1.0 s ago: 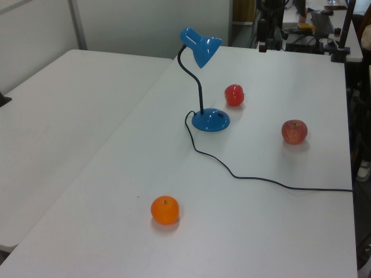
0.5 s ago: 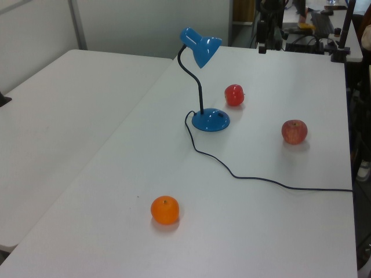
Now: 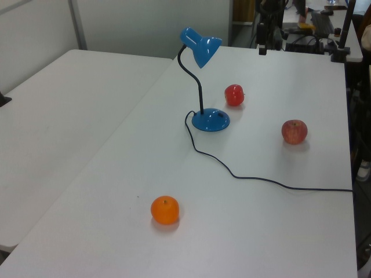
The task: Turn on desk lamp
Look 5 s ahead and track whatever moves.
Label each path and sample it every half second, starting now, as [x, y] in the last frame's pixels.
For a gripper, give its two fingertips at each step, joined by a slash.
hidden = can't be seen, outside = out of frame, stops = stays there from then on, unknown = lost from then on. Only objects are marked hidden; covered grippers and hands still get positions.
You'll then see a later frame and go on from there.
robot gripper: [263, 54]/[263, 53] [265, 54]/[265, 53] [258, 67]/[258, 65] [248, 93]/[248, 91] [235, 109]/[236, 107] [223, 113]/[223, 112] [219, 115]/[219, 113] [218, 115]/[218, 113] [219, 114]/[219, 112] [234, 107]/[234, 105] [252, 86]/[252, 84]

